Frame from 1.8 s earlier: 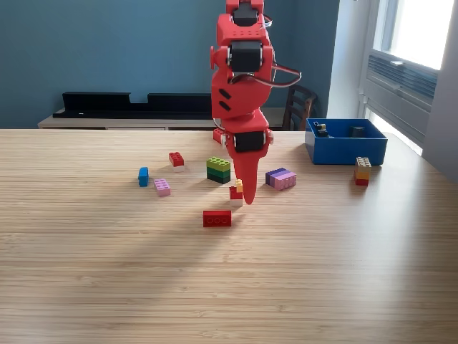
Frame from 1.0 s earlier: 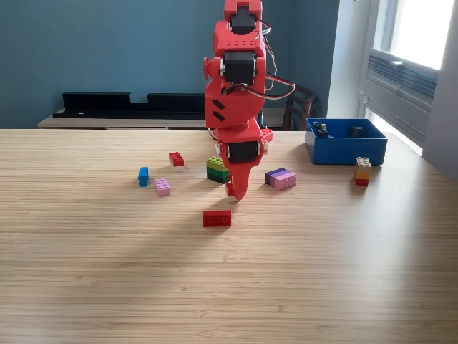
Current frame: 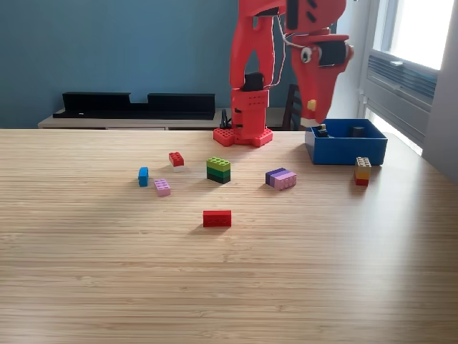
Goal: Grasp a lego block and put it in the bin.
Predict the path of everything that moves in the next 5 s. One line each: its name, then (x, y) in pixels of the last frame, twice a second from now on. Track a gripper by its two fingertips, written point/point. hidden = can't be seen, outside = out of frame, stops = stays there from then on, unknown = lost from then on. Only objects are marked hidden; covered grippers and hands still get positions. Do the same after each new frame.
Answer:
yellow, red and white lego stack: (309, 114) (359, 98) hidden hidden hidden hidden hidden hidden hidden hidden hidden
gripper: (309, 123)/(312, 125) (355, 105)/(361, 106) (355, 108)/(382, 112) (348, 112)/(348, 113) (306, 120)/(306, 120) (289, 125)/(289, 125) (257, 125)/(257, 125) (221, 144)/(221, 144) (222, 157)/(211, 162) (228, 142)/(217, 147) (230, 159)/(220, 167)

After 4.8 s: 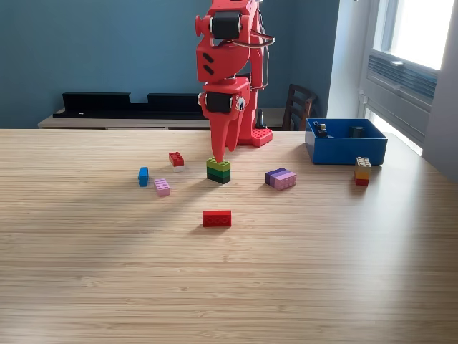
green lego stack: (218, 170) (220, 169) (222, 168) (268, 144) (326, 114) (359, 110) (359, 127) (354, 137) stops
gripper: (230, 155)/(220, 162) (231, 166)/(220, 176) (223, 174)/(220, 176) (218, 145)/(215, 147) (322, 106)/(326, 106) (360, 118)/(366, 119) (360, 121)/(366, 123) (359, 122)/(384, 129) (350, 129)/(350, 129) (258, 132)/(258, 132) (251, 131)/(251, 131)

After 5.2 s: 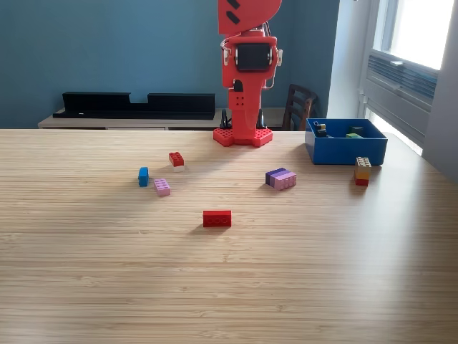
pink lego brick: (162, 187) (162, 187) (162, 187) (162, 187) (162, 187) (163, 187) (169, 185) (174, 184) (177, 175) (213, 151) (336, 141)
gripper: (251, 131)/(251, 131) (248, 131)/(248, 131) (236, 130)/(236, 130) (197, 141)/(196, 141) (173, 156)/(151, 163) (181, 170)/(157, 178) (183, 178)/(162, 188) (181, 182)/(165, 190) (173, 179)/(168, 182) (204, 149)/(199, 152) (341, 141)/(346, 144)

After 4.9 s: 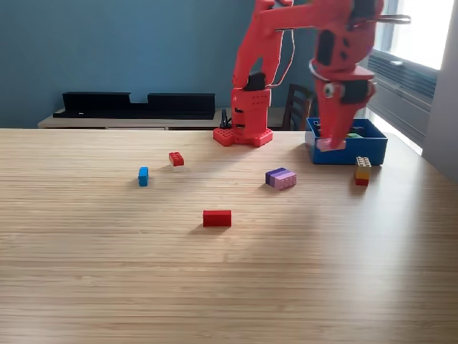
pink lego brick: (331, 144) (358, 128) hidden hidden hidden hidden hidden hidden hidden hidden hidden
gripper: (319, 146)/(322, 150) (368, 125)/(373, 127) (366, 124)/(395, 132) (352, 136)/(352, 136) (302, 150)/(302, 150) (291, 151)/(291, 151) (237, 149)/(237, 149) (152, 140)/(150, 140) (147, 157)/(120, 163) (153, 175)/(129, 182) (152, 181)/(148, 182)

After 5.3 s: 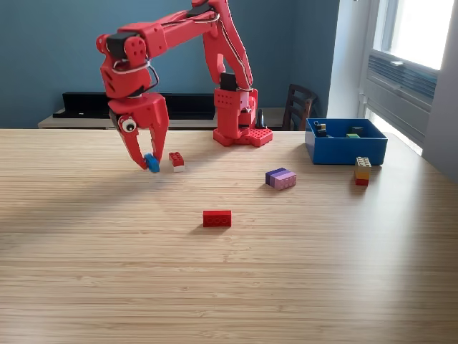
blue lego brick: (152, 163) (250, 146) (306, 132) (360, 118) hidden hidden hidden hidden hidden hidden hidden
gripper: (153, 169)/(149, 170) (241, 149)/(240, 151) (354, 133)/(358, 134) (360, 122)/(364, 123) (360, 123)/(386, 130) (341, 137)/(341, 137) (249, 147)/(249, 147) (236, 148)/(236, 148) (208, 152)/(208, 152) (169, 147)/(169, 147) (164, 148)/(164, 148)

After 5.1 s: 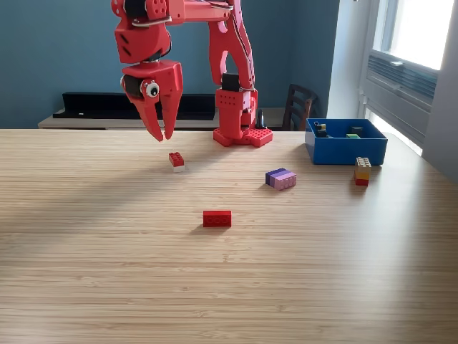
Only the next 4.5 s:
gripper: (166, 142)/(164, 142) (171, 130)/(152, 133) (197, 156)/(181, 163) (187, 155)/(170, 161) (166, 151)/(145, 154) (173, 154)/(153, 157) (174, 140)/(153, 144) (180, 144)/(161, 149) (183, 154)/(160, 159) (189, 161)/(170, 166)

